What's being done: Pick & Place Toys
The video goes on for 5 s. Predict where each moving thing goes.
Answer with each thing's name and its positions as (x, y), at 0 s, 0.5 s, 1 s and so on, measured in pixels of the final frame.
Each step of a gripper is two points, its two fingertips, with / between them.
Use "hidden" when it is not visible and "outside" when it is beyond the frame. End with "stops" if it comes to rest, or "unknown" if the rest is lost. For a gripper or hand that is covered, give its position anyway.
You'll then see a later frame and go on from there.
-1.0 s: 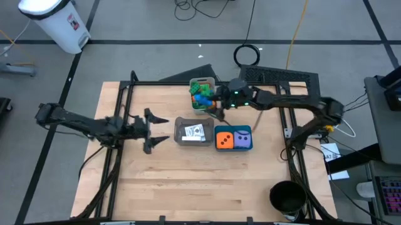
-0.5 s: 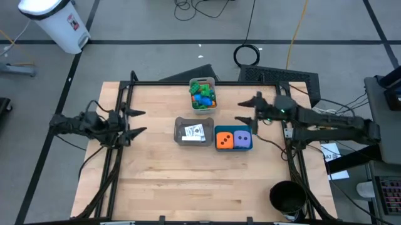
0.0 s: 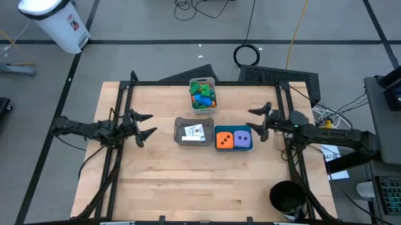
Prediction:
robot's right gripper: (245, 125)/(247, 114) (246, 125)/(248, 114) (249, 120)/(253, 109) stops

